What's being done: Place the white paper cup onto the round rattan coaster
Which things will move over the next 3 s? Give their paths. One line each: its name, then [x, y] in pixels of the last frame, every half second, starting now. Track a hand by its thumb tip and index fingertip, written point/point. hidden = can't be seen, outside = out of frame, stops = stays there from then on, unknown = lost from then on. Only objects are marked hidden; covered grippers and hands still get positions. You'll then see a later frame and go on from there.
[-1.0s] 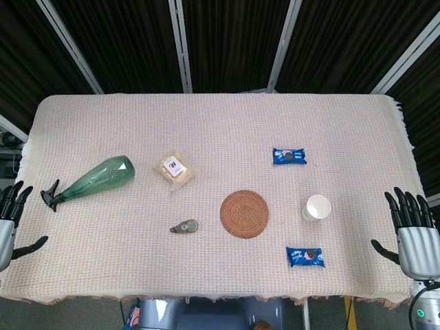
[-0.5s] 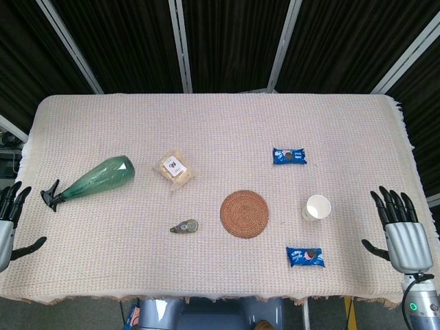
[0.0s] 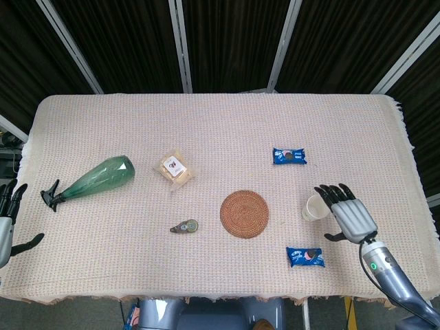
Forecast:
white paper cup: [316, 208] [316, 208] [310, 208] [268, 198] [239, 212] [236, 212] [234, 212]
right robot hand: [325, 235]/[315, 188] [315, 226]/[307, 188] [309, 221]/[300, 188] [269, 211]/[255, 179] [243, 225]/[225, 195] [256, 226]/[233, 187] [298, 218]/[280, 175]

